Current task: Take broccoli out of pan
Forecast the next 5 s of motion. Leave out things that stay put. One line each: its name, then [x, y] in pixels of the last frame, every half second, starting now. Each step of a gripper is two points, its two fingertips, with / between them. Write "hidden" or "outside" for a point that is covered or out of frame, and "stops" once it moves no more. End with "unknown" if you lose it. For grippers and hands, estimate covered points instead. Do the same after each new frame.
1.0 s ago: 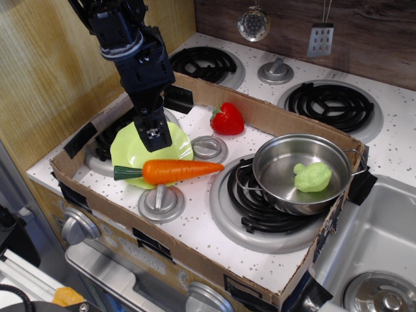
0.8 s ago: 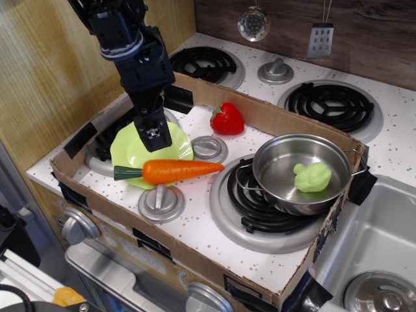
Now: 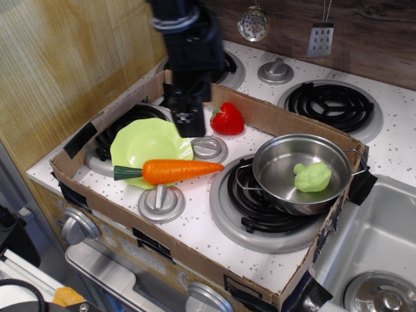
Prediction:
green toy broccoli: [313, 177] [313, 177] [313, 177] [313, 177] [313, 177] [318, 175] [322, 161] [275, 137] [212, 112] [204, 94] [199, 83]
black robot gripper: [194, 136]/[199, 108] [270, 164]/[283, 130] [292, 180]/[309, 143] [298, 190]/[313, 153] [299, 204]/[313, 166] [296, 192]/[308, 167] [296, 170]/[306, 155] [250, 147]/[259, 133] [190, 118]/[200, 105] [186, 97]/[196, 87] [184, 84]/[194, 75]

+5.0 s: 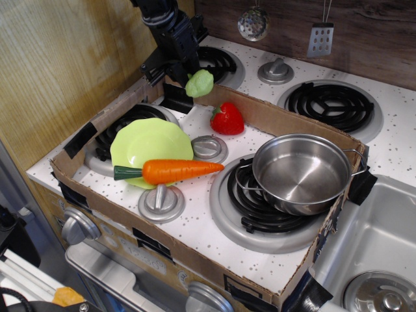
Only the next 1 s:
green toy broccoli: [199, 83] [186, 103] [190, 110]
black robot gripper: [184, 84]/[194, 75] [176, 94]/[198, 77] [166, 106]/[197, 78]

